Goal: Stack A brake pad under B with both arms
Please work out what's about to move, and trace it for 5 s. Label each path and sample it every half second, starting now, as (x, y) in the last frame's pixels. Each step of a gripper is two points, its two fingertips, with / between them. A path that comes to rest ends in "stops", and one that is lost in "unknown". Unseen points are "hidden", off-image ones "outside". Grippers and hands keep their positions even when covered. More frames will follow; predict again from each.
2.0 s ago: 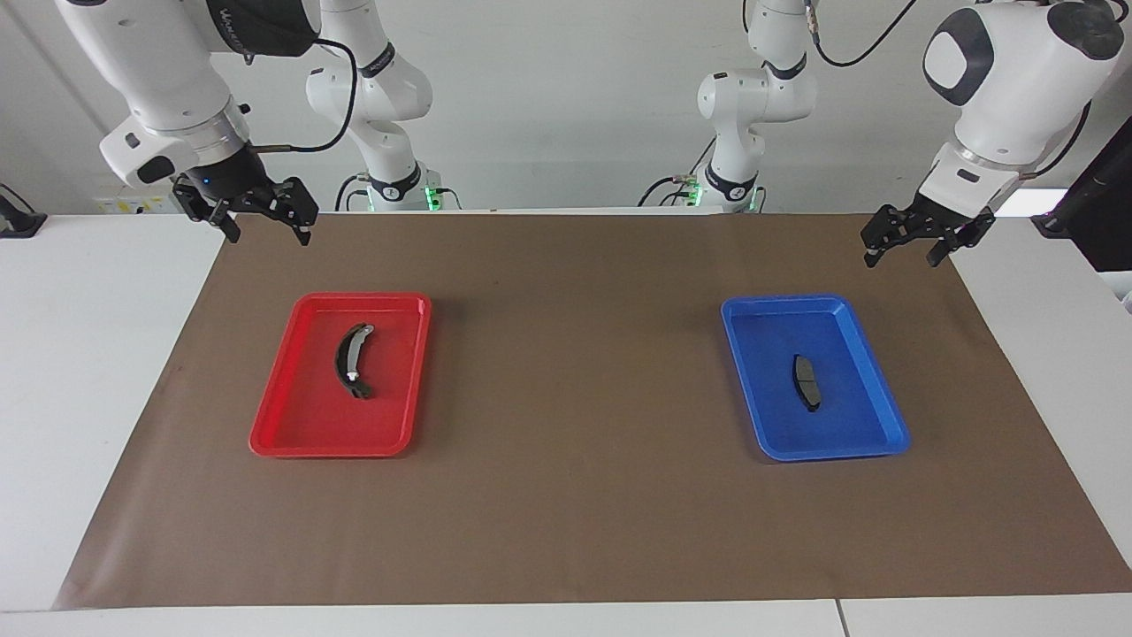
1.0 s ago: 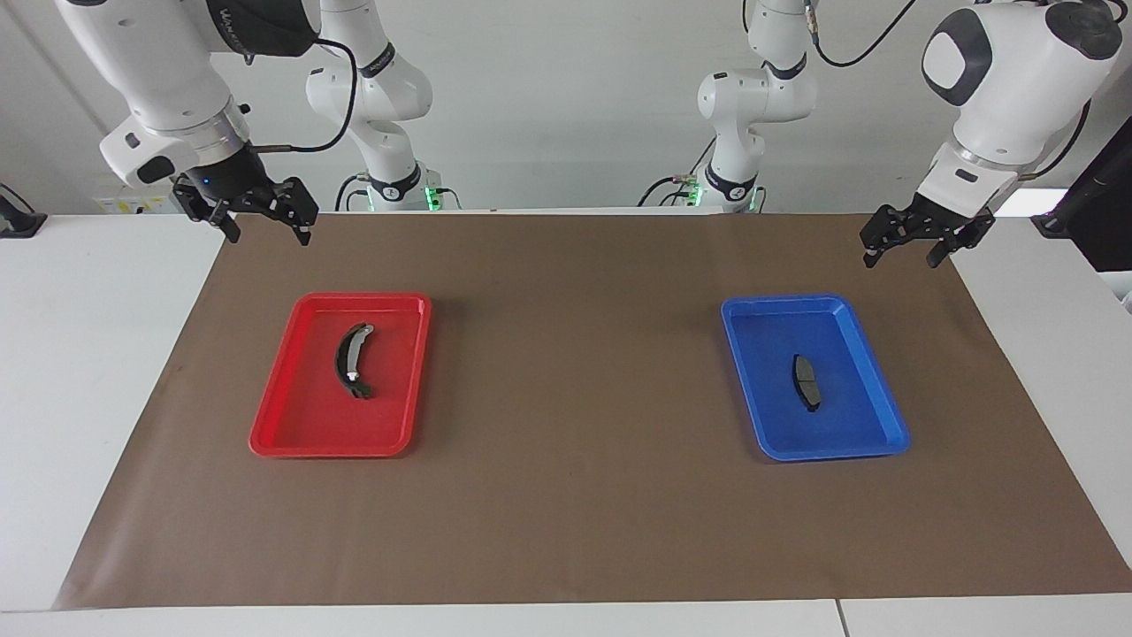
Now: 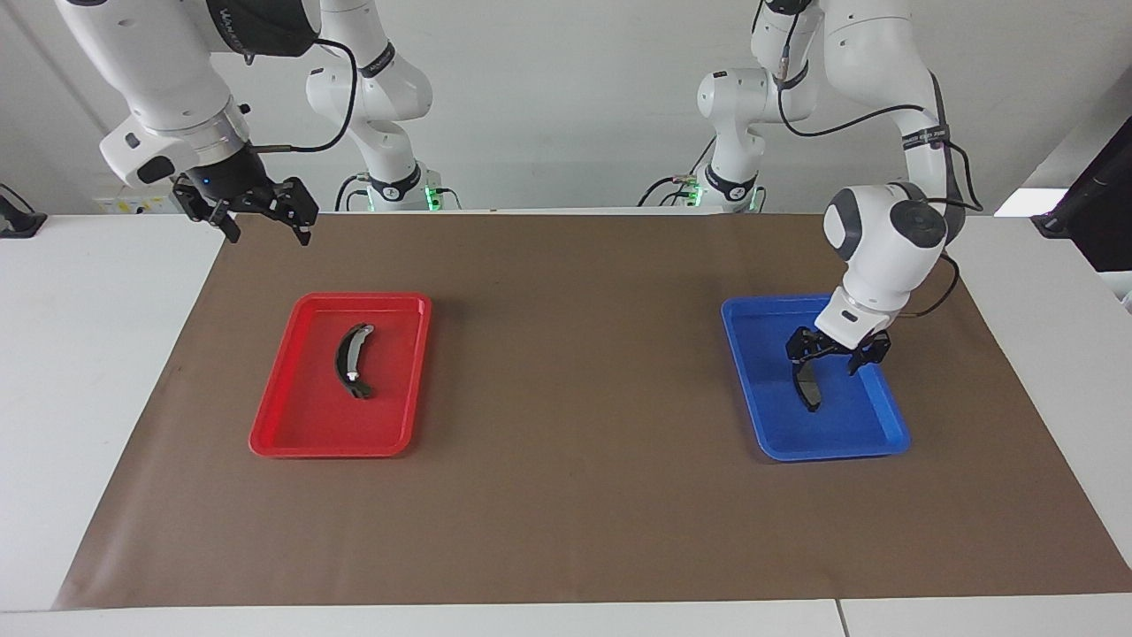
small flat dark brake pad: (807, 382) (807, 382) (811, 382) (798, 364) (670, 357) (599, 369) stops
curved black and grey brake pad: (354, 361) (354, 361) (354, 361) (354, 361) (354, 361) (354, 361) (354, 361) (354, 361) (354, 361) (388, 352) (491, 347)
robot's left gripper: (800, 368)/(850, 370) (789, 377)/(833, 379) (792, 377)/(821, 377) (794, 355)/(814, 354) (652, 349)/(671, 349) (583, 356)/(605, 357) (612, 340)/(662, 341) (744, 316)/(798, 314) (844, 267)/(902, 266) (868, 244)/(926, 243) (879, 242)/(937, 242)
robot's right gripper: (237, 237)/(303, 240) (237, 237)/(303, 240) (237, 237)/(303, 240) (237, 237)/(303, 240) (244, 259)/(308, 261) (296, 328)/(351, 325) (319, 359)/(369, 353) (320, 368)/(368, 362) (338, 368)/(361, 365) (359, 357)/(382, 354) (482, 348)/(505, 345)

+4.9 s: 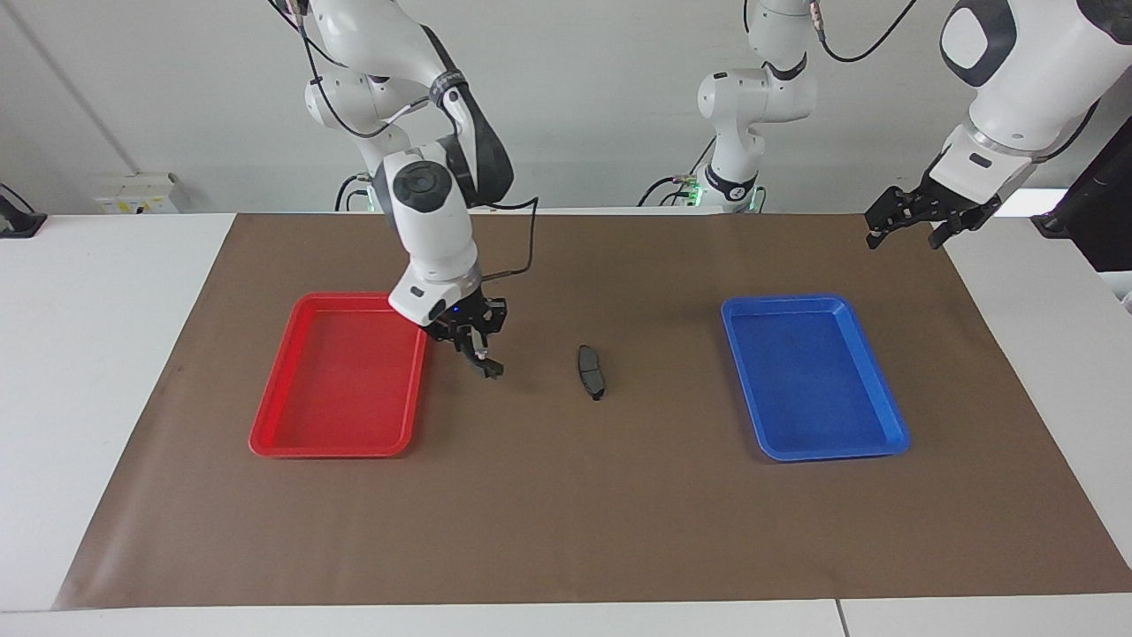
curved black and grey brake pad: (474, 343) (555, 360) (583, 362) (586, 369) stops
robot's right gripper: (457, 348)/(480, 345) (540, 366)/(562, 363) (568, 372)/(589, 368) (567, 380)/(588, 375) (567, 382)/(588, 377) (567, 382)/(588, 378) (566, 384)/(593, 378) (549, 386)/(597, 376) (413, 367)/(470, 369) (298, 334)/(355, 344) (240, 272)/(299, 279)

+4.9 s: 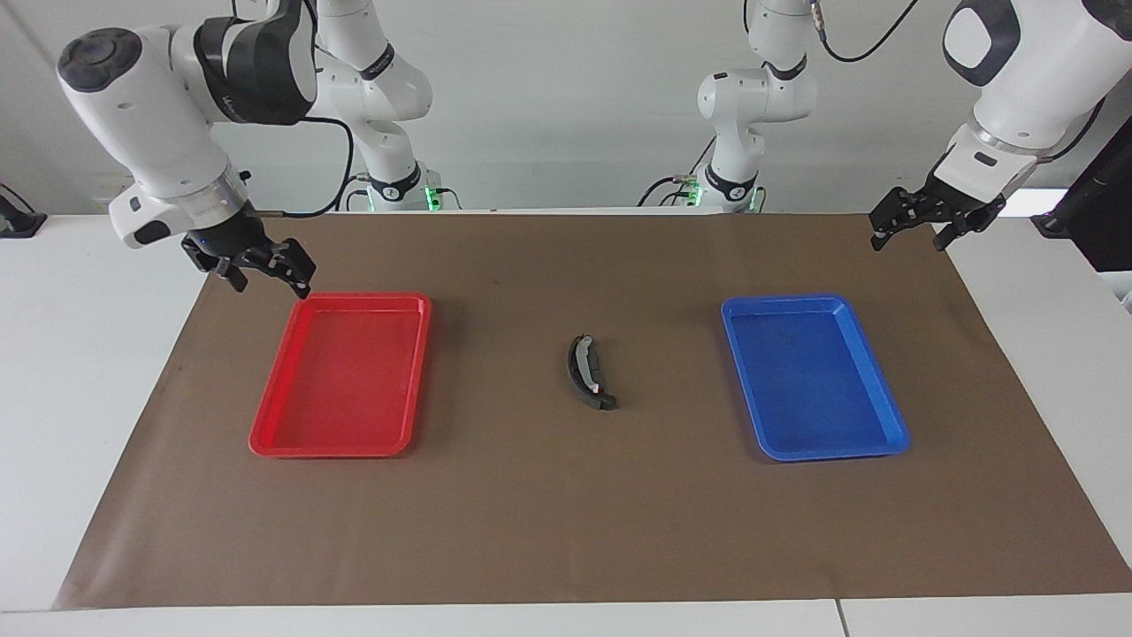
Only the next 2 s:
robot's right gripper: (244, 287)/(302, 294) (235, 232)/(297, 240) (235, 231)/(299, 236) stops

